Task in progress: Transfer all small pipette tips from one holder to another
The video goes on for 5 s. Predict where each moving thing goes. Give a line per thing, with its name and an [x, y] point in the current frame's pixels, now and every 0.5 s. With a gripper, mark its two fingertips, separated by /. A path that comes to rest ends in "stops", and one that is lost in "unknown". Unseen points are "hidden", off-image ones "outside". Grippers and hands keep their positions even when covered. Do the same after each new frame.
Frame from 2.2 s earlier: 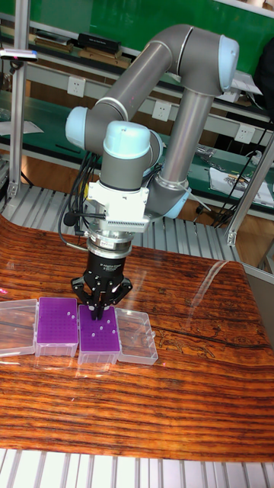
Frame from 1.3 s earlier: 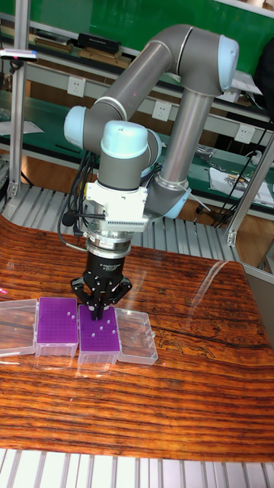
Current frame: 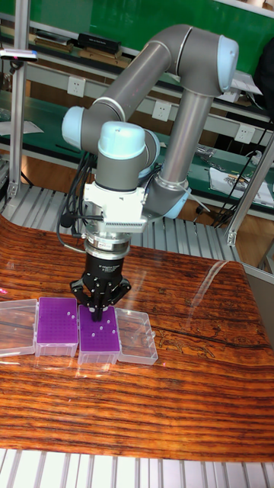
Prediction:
small clear pipette tip: [96, 319] [95, 318] [94, 317] [94, 314] [95, 311] [95, 310] [96, 309] [96, 308] [93, 309] [85, 308] [68, 307]
black two-finger gripper: [95, 321]/[99, 321] [93, 319]/[97, 320] [92, 317]/[96, 318] [93, 313]/[97, 314] [94, 310]/[98, 310] [95, 308]/[98, 309] [95, 307]/[99, 308] [96, 307]/[100, 307] [93, 307]/[97, 308] [85, 307]/[89, 307] [68, 304]/[71, 305]

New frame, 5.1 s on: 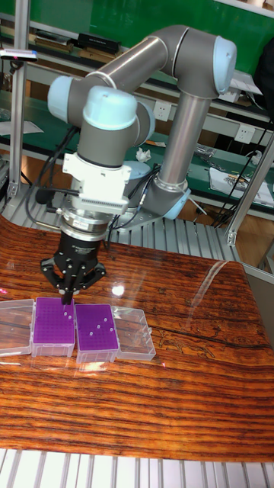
small clear pipette tip: [65, 306] [60, 307] [59, 309] [59, 311] [60, 312] [58, 312] [57, 312] [58, 311] [58, 311] [58, 313] [57, 314]
black two-finger gripper: [64, 304]/[68, 304] [59, 306]/[62, 306] [58, 307]/[62, 308] [59, 309]/[62, 310] [59, 311]/[63, 311] [57, 311]/[61, 311] [56, 310]/[60, 311] [56, 310]/[60, 311] [56, 310]/[60, 310] [56, 312]/[60, 312] [56, 314]/[60, 314]

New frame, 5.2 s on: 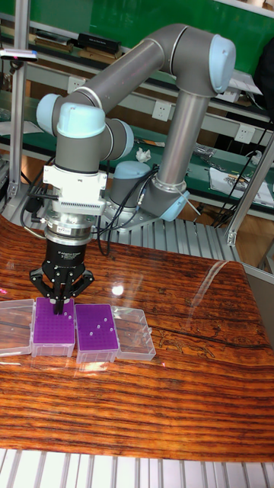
black two-finger gripper: [56, 314]/[60, 314] [56, 314]/[63, 314] [59, 313]/[67, 313] [66, 313]/[73, 313] [72, 313]/[79, 313] [83, 315]/[91, 315] [95, 316]/[102, 316] [103, 318]/[110, 318] [104, 320]/[111, 320] stops

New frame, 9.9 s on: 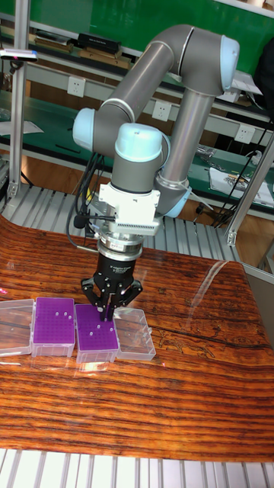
small clear pipette tip: [105, 320] [105, 320] [105, 320] [105, 319] [104, 319] [103, 318] [103, 316] [103, 313] [104, 311] [104, 309] [104, 307]
black two-finger gripper: [102, 321]/[110, 321] [102, 322]/[110, 322] [103, 322]/[109, 323] [103, 321]/[107, 322] [102, 320]/[106, 320] [101, 318]/[105, 318] [101, 316]/[105, 316] [102, 312]/[105, 313] [102, 310]/[106, 311] [102, 308]/[106, 309] [102, 306]/[106, 307]

